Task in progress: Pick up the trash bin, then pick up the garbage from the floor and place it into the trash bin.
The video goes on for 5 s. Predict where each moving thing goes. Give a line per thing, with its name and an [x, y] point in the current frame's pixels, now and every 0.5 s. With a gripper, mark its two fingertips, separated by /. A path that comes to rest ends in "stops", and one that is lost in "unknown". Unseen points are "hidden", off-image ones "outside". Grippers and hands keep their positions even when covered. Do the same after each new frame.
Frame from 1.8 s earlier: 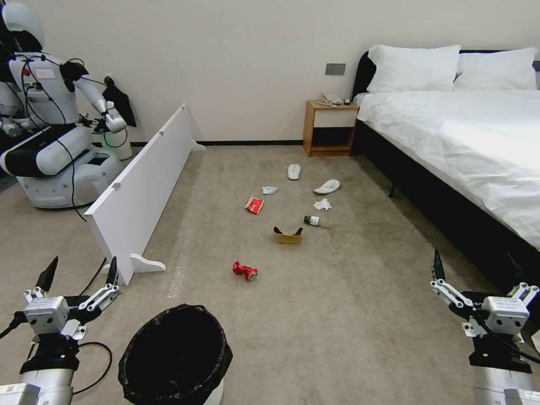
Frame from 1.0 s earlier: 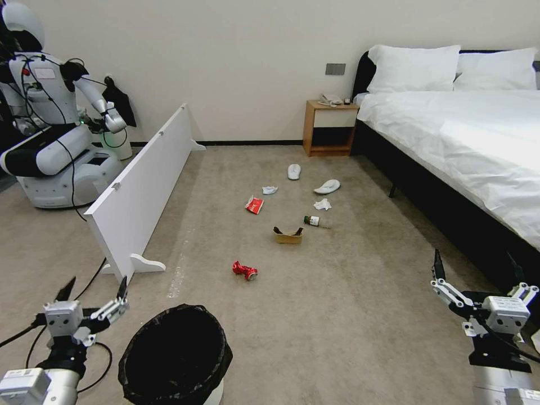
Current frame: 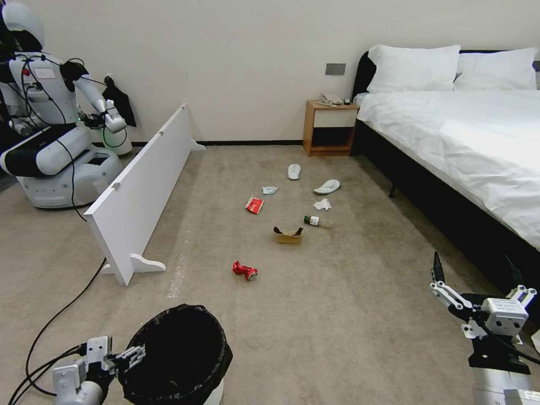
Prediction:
trash bin with black liner: [175, 361] [173, 362] [171, 362] [169, 363] [170, 364] [171, 365] [176, 364] [179, 360] [184, 339] [189, 313] [186, 323]
robot's left gripper: [103, 347]/[144, 340] [107, 359]/[146, 350] [115, 364]/[153, 355] [120, 368]/[155, 359] [127, 374]/[147, 369] [130, 376]/[141, 373] [136, 372]/[141, 371] [140, 364]/[141, 363] [140, 335]/[141, 334] [141, 303]/[142, 302] [139, 314]/[140, 314]

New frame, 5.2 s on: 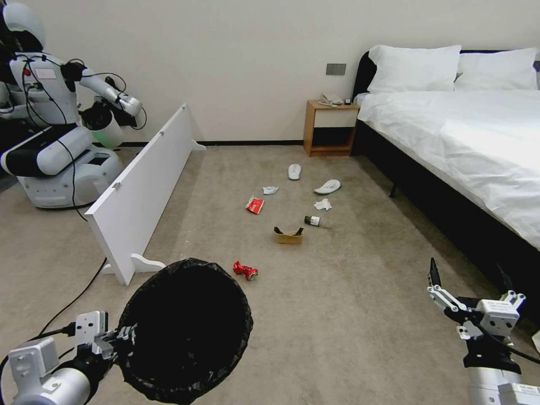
trash bin with black liner: [185, 331] [175, 336] [166, 342] [160, 342] [158, 334] [156, 328] [153, 325] stops
crushed red can: [245, 271] [245, 271] [245, 271] [244, 273] [243, 277] [242, 285] [242, 296] [241, 308] [239, 323] [237, 343] [236, 366]
robot's left gripper: [139, 320]/[140, 319] [124, 333]/[125, 333] [115, 340]/[116, 339] [113, 341]/[114, 341] [113, 339]/[114, 339] [109, 321]/[110, 321] [105, 316]/[106, 316] [103, 321]/[104, 320] stops
robot's right gripper: [495, 266]/[433, 262] [491, 280]/[433, 275] [489, 291]/[433, 284] [481, 296]/[428, 291] [479, 293]/[426, 289] [478, 292]/[424, 289] stops

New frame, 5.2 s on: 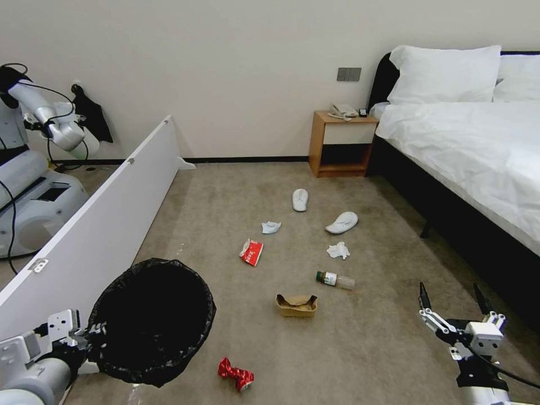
crushed red can: [235, 375] [234, 381] [234, 386] stops
robot's right gripper: [475, 289]/[422, 287] [480, 287]/[425, 284] [432, 284]/[391, 288] [389, 310]/[360, 324] [339, 330]/[315, 349] [303, 337]/[285, 362] [284, 341]/[264, 367] [274, 348]/[253, 372] [260, 351]/[239, 377] [249, 369]/[225, 390] [249, 382]/[223, 398]

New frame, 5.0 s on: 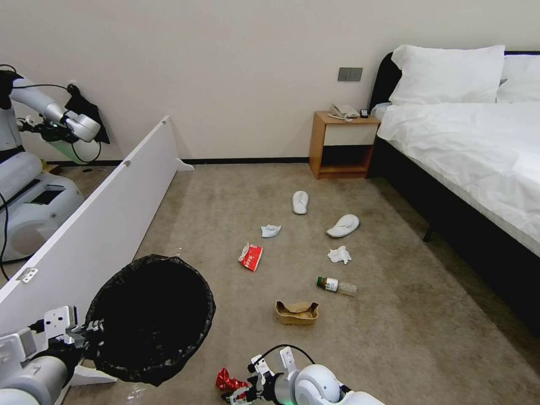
trash bin with black liner: [149, 320] [151, 321] [151, 321] [151, 321] [151, 321] [151, 321] [151, 321] [151, 321] [151, 321] [155, 323] [163, 322]
crushed red can: [234, 386] [234, 386] [234, 386] [234, 386] [234, 385] [234, 385] [234, 385] [237, 382] [240, 379] [276, 342] [323, 291]
robot's left gripper: [102, 317]/[103, 317] [103, 319]/[104, 318] [103, 319]/[104, 318] [104, 318]/[105, 318] [104, 318]/[105, 318] [104, 319]/[105, 319] [104, 320]/[105, 320] [104, 319]/[105, 318] [104, 319]/[105, 319] [108, 321]/[110, 321] [116, 317]/[117, 317]
robot's right gripper: [249, 382]/[223, 398] [264, 389]/outside [262, 372]/[236, 390] [259, 367]/[234, 384] [259, 368]/[234, 384] [259, 372]/[233, 388] [254, 373]/[229, 389] [251, 377]/[237, 386] [245, 382]/[242, 384] [257, 355]/[254, 357] [337, 295]/[334, 296]

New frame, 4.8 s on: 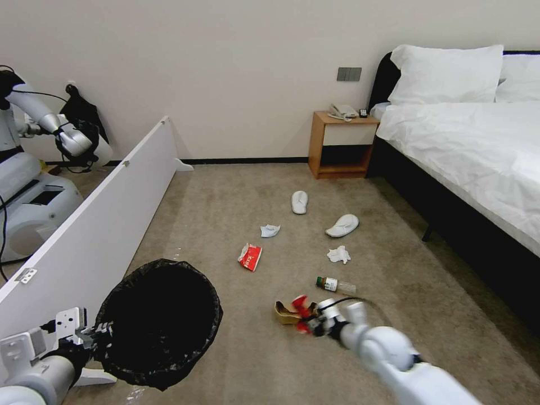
trash bin with black liner: [159, 324] [169, 319] [181, 326] [185, 329] [185, 328] [184, 327] [183, 327] [185, 330] [187, 333] [185, 333] [178, 333]
crushed red can: [303, 315] [354, 256] [324, 203] [252, 191] [182, 234] [170, 261] [175, 277] [183, 281] [188, 314] [192, 359] [186, 358]
robot's left gripper: [112, 320]/[113, 320] [124, 311]/[125, 311] [137, 313]/[138, 313] [141, 314]/[142, 314] [142, 315]/[143, 315] [140, 313]/[141, 313] [139, 314]/[140, 314] [142, 318]/[143, 318] stops
robot's right gripper: [307, 319]/[303, 320] [358, 261]/[354, 262] [323, 206]/[319, 208] [261, 184]/[257, 187] [184, 227]/[180, 231] [170, 277]/[166, 282] [182, 280]/[179, 285] [193, 282]/[189, 286] [192, 287]/[182, 300] [197, 282]/[173, 315] [221, 242]/[191, 273]

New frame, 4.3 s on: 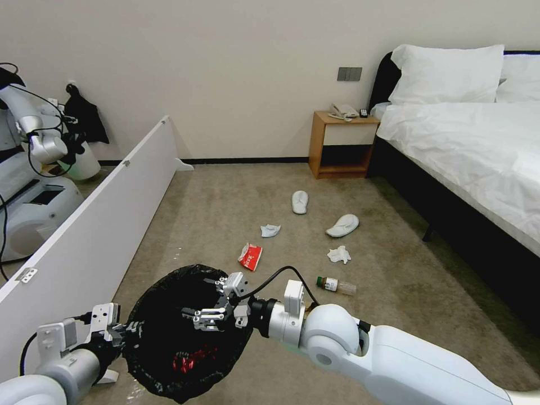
trash bin with black liner: [187, 333] [181, 333] [174, 333] [167, 334] [158, 339] stops
crushed red can: [194, 359] [188, 358] [183, 357] [176, 357] [169, 362] stops
robot's left gripper: [144, 319]/[145, 319] [144, 319]/[145, 319] [137, 318]/[138, 318] [121, 326]/[122, 325] [110, 338]/[111, 337] [114, 336]/[115, 336] stops
robot's right gripper: [195, 284]/[175, 310] [200, 278]/[172, 315] [293, 217]/[261, 232] [353, 257]/[319, 261] [392, 317]/[356, 322] [394, 334]/[358, 338] stops

